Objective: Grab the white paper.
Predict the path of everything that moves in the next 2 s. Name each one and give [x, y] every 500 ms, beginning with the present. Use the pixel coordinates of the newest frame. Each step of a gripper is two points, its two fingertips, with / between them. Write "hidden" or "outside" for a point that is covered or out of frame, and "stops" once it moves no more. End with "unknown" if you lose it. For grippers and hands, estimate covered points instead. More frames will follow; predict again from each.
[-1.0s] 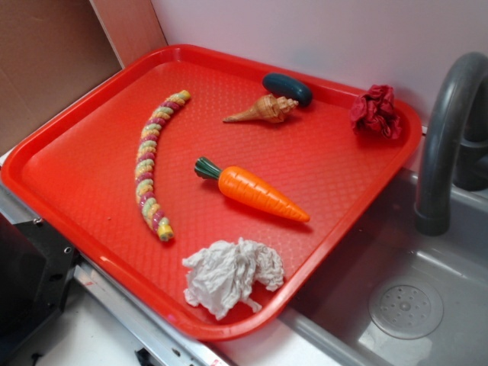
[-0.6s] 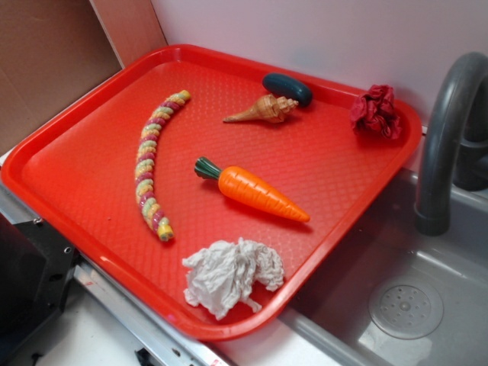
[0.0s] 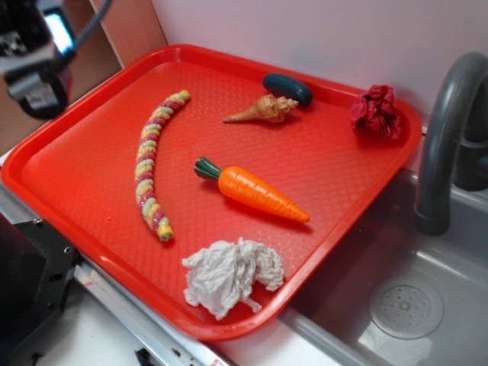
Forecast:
robot's right gripper: [82, 60]/[73, 104] [189, 158]/[164, 222] [225, 210]/[197, 276] [235, 242]/[206, 308] [246, 268]/[225, 310]

